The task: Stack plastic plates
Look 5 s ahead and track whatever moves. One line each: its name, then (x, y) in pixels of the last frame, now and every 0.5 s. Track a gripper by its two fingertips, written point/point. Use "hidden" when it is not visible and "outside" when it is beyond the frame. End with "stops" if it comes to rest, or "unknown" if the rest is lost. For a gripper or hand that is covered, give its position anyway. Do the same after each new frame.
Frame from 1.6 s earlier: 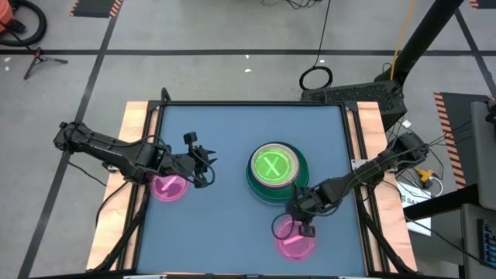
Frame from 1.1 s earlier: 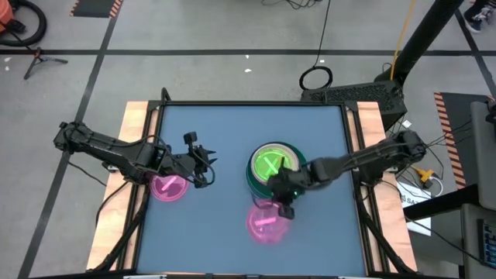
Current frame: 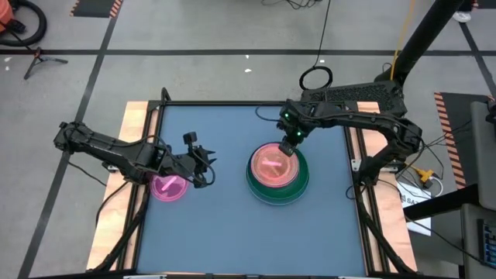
translucent pink plastic plate: (169, 184) (169, 184) (169, 184) (169, 184) (169, 184) (169, 184) (169, 184) (171, 183) (183, 176) (216, 169) (256, 164)
robot's left gripper: (215, 152)/(217, 158) (215, 152)/(217, 158) (215, 152)/(217, 158) (215, 153)/(217, 158) (205, 170)/(207, 175) (181, 191)/(184, 195) (182, 189)/(185, 193) (184, 188)/(187, 192) (186, 189)/(186, 189) (215, 187)/(215, 187) (254, 182)/(254, 182)
robot's right gripper: (281, 147)/(281, 146) (283, 147)/(284, 144) (279, 147)/(281, 144) (266, 168)/(266, 164) (260, 181)/(259, 176) (257, 183)/(255, 179) (261, 193)/(259, 188) (261, 195)/(260, 190) (261, 195)/(260, 190) (275, 197)/(274, 192) (289, 197)/(287, 191)

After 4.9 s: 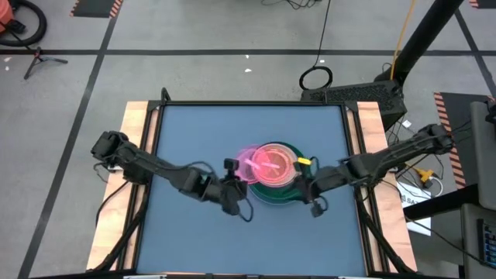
translucent pink plastic plate: (255, 164) (261, 164) (267, 163) (272, 163) stops
robot's left gripper: (247, 183)/(247, 183) (264, 177)/(264, 178) (259, 177)/(259, 180) (236, 173)/(236, 176) (207, 160)/(207, 164) (195, 159)/(195, 162) (196, 162)/(196, 165) (196, 159)/(197, 162) (192, 146)/(193, 149) stops
robot's right gripper: (286, 199)/(284, 193) (296, 190)/(294, 184) (295, 191)/(293, 185) (303, 179)/(302, 174) (315, 167)/(315, 162) (316, 163)/(316, 158) (312, 162)/(312, 157) (313, 154)/(314, 149) stops

